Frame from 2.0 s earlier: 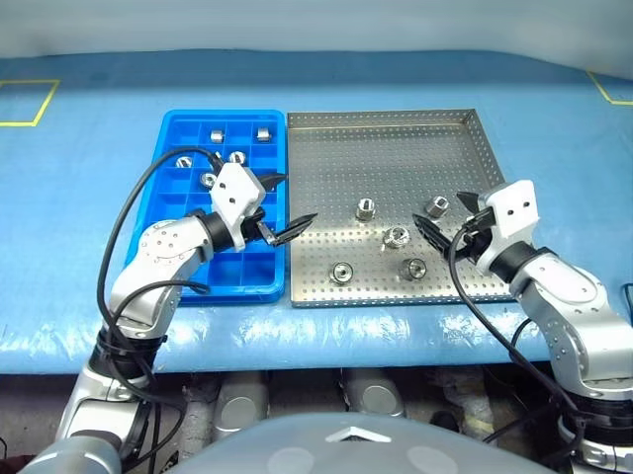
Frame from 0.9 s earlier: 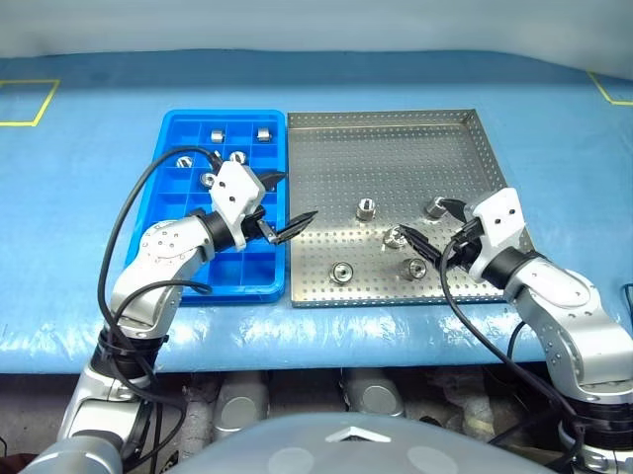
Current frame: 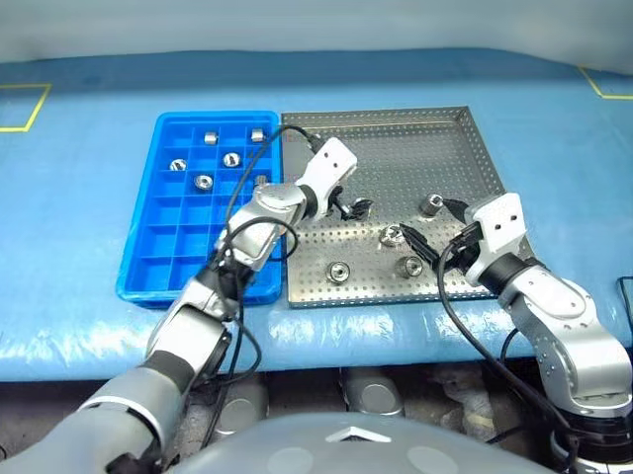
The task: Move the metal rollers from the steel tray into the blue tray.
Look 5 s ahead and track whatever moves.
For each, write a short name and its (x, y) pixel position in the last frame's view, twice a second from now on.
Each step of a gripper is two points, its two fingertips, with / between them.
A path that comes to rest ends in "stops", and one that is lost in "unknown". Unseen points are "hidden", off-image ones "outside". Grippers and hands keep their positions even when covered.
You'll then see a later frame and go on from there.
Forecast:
metal roller: (360, 207) (341, 204) (327, 161) (169, 185) (188, 203) hidden hidden hidden (182, 206) (183, 203) (171, 210)
metal roller: (338, 272) (324, 270) (324, 270) (345, 273) (351, 274) (349, 274) stops
metal roller: (392, 235) (375, 230) (375, 230) hidden hidden hidden (395, 237) (399, 238) (403, 240) (405, 240) (400, 239)
metal roller: (431, 204) (411, 197) (411, 197) (443, 209) (452, 214) (449, 212) hidden hidden hidden (449, 212) (440, 208)
metal roller: (410, 267) (395, 259) (393, 260) hidden (421, 276) (420, 276) (412, 269) (417, 271) (420, 274) (422, 275) (417, 270)
metal roller: hidden (461, 233) hidden (491, 253) (500, 260) (497, 257) (484, 248) hidden hidden (497, 257) (491, 251)
left gripper: (348, 188)/(372, 202) (342, 196)/(357, 207) (331, 158)/(349, 167) (170, 181)/(190, 186) (189, 198)/(208, 201) (252, 153)/(285, 172) (214, 208)/(244, 230) (197, 218)/(229, 237) (188, 217)/(221, 235) (192, 204)/(226, 219) (322, 221)/(343, 254)
right gripper: (400, 224)/(441, 200) (409, 224)/(456, 203) (376, 241)/(412, 215) (311, 252)/(334, 209) (306, 253)/(328, 211) (327, 243)/(357, 206) (341, 240)/(375, 207) (339, 236)/(372, 202) (337, 234)/(369, 199) (335, 233)/(367, 199) (374, 250)/(408, 218)

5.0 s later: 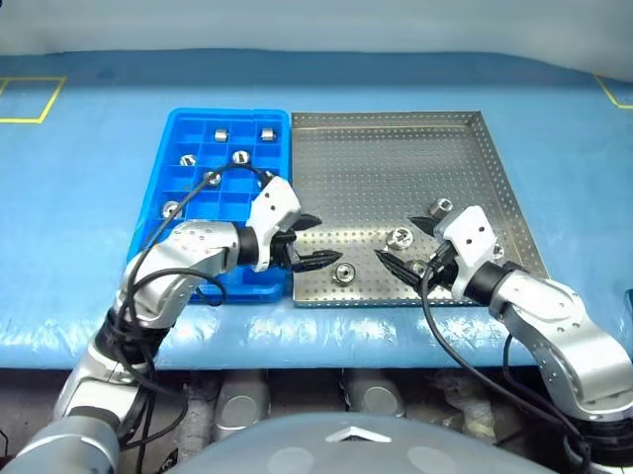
metal roller: (171, 210) (157, 218) (149, 222) (149, 222) hidden (187, 202) (189, 201) (176, 208) (146, 225) (126, 237) (126, 237)
metal roller: (344, 274) (334, 271) (323, 263) (301, 231) (240, 202) (171, 242) (178, 258) (168, 266) (143, 285) (126, 298) (128, 296)
metal roller: (400, 239) (388, 234) (381, 231) (381, 231) (390, 235) (409, 243) (410, 243) (405, 240) (380, 231) (362, 223) (345, 185)
metal roller: (440, 208) (427, 203) (417, 199) (418, 199) (430, 205) (457, 217) (459, 218) (446, 211) (416, 200) (396, 191) (396, 191)
metal roller: (417, 270) (405, 265) (398, 262) (398, 262) (408, 266) (428, 278) (429, 279) (420, 274) (398, 263) (383, 256) (385, 257)
metal roller: (491, 251) hidden hidden hidden (471, 237) hidden hidden hidden hidden (446, 225) (449, 227)
left gripper: (322, 221)/(343, 254) (324, 238)/(338, 271) (324, 253)/(331, 273) (300, 221)/(312, 241) (234, 195)/(255, 210) (160, 235)/(189, 245) (162, 208)/(205, 227) (347, 195)/(376, 227) (361, 203)/(382, 234) (364, 212)/(378, 229) (347, 176)/(365, 190)
right gripper: (374, 250)/(408, 218) (380, 244)/(419, 214) (378, 235)/(420, 205) (367, 243)/(405, 213) (349, 251)/(379, 217) (325, 251)/(350, 210) (334, 244)/(360, 207) (400, 242)/(442, 219) (414, 244)/(463, 219) (424, 239)/(477, 212) (392, 245)/(435, 218)

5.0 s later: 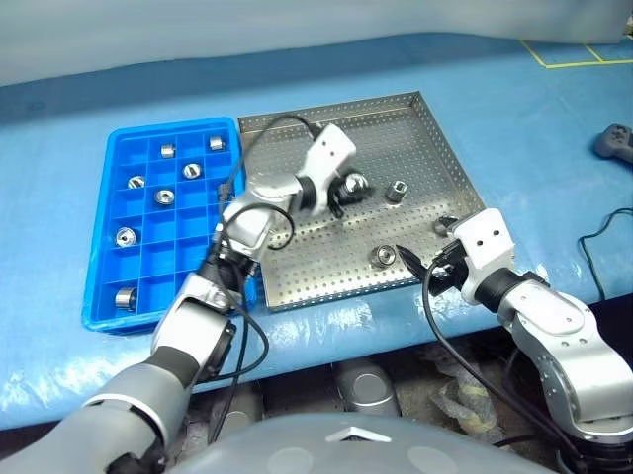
metal roller: (126, 237) hidden hidden (173, 209) (168, 211) (169, 211) (173, 209) (170, 210) (165, 212) (179, 205) (187, 202)
metal roller: (126, 298) (156, 273) (170, 265) hidden hidden hidden hidden hidden hidden (170, 263) (178, 258)
metal roller: (354, 185) (226, 194) (202, 217) hidden hidden hidden hidden hidden hidden (205, 235) (214, 232)
metal roller: (396, 191) hidden (452, 213) (448, 210) (442, 206) (441, 203) (442, 199) (435, 196) (419, 186) (286, 189) (255, 196)
metal roller: (383, 256) (411, 267) (423, 275) (420, 273) (415, 270) (416, 270) (419, 273) (417, 272) (414, 271) hidden hidden
metal roller: (446, 225) (479, 244) hidden hidden hidden hidden hidden hidden hidden (499, 261) (507, 267)
left gripper: (357, 176)/(374, 190) (228, 183)/(248, 197) (202, 206)/(225, 217) (288, 204)/(313, 235) (328, 217)/(351, 257) (322, 217)/(345, 256) (298, 209)/(324, 243) (281, 206)/(308, 240) (260, 205)/(287, 241) (170, 214)/(208, 241) (196, 231)/(232, 257)
right gripper: (396, 245)/(439, 219) (349, 241)/(379, 208) (339, 244)/(367, 209) (404, 205)/(442, 196) (427, 196)/(461, 194) (426, 202)/(453, 193) (424, 195)/(449, 190) (417, 192)/(441, 184) (399, 186)/(424, 171) (267, 196)/(291, 180) (240, 203)/(263, 188)

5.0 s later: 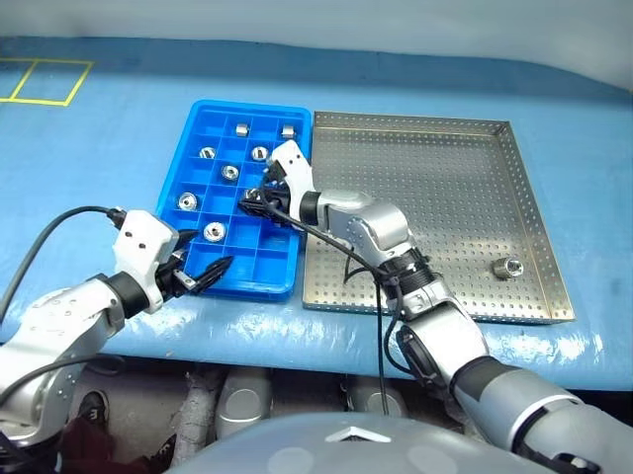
metal roller: (188, 201) (194, 199) (178, 206) (164, 214) (159, 216) (157, 217) hidden (182, 204) (181, 204) (183, 203) (167, 211)
metal roller: (178, 258) hidden (168, 264) (156, 272) (152, 275) (151, 276) hidden (172, 260) (171, 261) (173, 260) (159, 270)
metal roller: (215, 232) (220, 230) (205, 236) (193, 242) (189, 244) (191, 243) (200, 239) (208, 233) (207, 234) (209, 233) (195, 240)
metal roller: (253, 197) (255, 203) (237, 206) (223, 211) (220, 212) (221, 212) (230, 209) (241, 206) (240, 206) (241, 205) (226, 209)
metal roller: hidden hidden (424, 276) (417, 269) (415, 263) (372, 233) (278, 198) (237, 235) (237, 255) (232, 269) hidden
metal roller: (507, 268) (513, 273) (500, 261) (485, 248) (480, 243) (482, 246) (493, 257) (502, 263) (501, 263) (502, 264) hidden
left gripper: (198, 232)/(233, 258) (225, 221)/(257, 250) (316, 225)/(336, 264) (349, 236)/(362, 279) (366, 239)/(377, 284) (315, 221)/(334, 263) (211, 201)/(243, 239) (175, 225)/(210, 261) (190, 223)/(223, 258) (209, 213)/(241, 249) (330, 211)/(354, 248)
right gripper: (238, 203)/(261, 189) (247, 187)/(280, 159) (364, 227)/(401, 210) (382, 250)/(414, 236) (393, 258)/(417, 250) (349, 230)/(372, 221) (253, 197)/(276, 186) (213, 236)/(235, 224) (219, 247)/(243, 233) (247, 217)/(278, 194) (442, 211)/(481, 208)

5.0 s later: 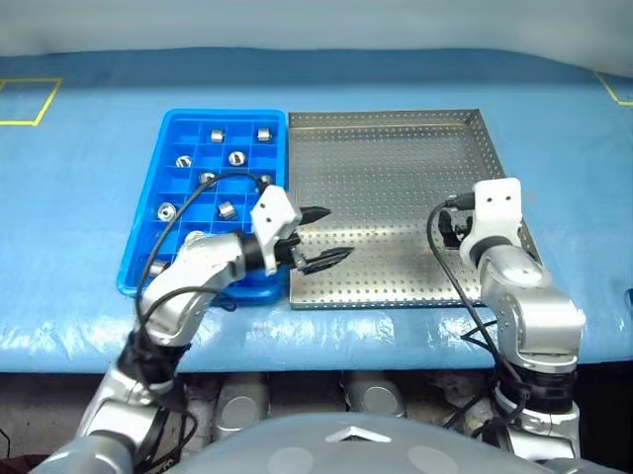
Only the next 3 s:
metal roller: (167, 211) (154, 220) (155, 219) (161, 216) (184, 203) hidden (169, 211)
metal roller: (159, 270) (148, 278) (149, 277) (153, 275) (173, 261) hidden hidden
metal roller: (195, 240) (184, 247) (185, 246) hidden (211, 233) hidden hidden
metal roller: (226, 209) (215, 214) (216, 214) (220, 212) (242, 205) (244, 205) hidden
metal roller: hidden hidden hidden (221, 279) (235, 272) (238, 271) (226, 276)
metal roller: hidden (481, 241) (475, 238) (387, 202) (271, 216) (278, 236) (265, 238)
left gripper: (330, 211)/(354, 248) (370, 215)/(390, 256) (362, 212)/(383, 252) (288, 183)/(316, 219) (193, 182)/(229, 214) (251, 189)/(281, 223) (291, 199)/(316, 232)
right gripper: (442, 211)/(481, 208) (465, 237)/(497, 233) (462, 234)/(486, 229) (368, 202)/(394, 187) (251, 222)/(275, 205) (338, 193)/(369, 175) (361, 223)/(397, 199)

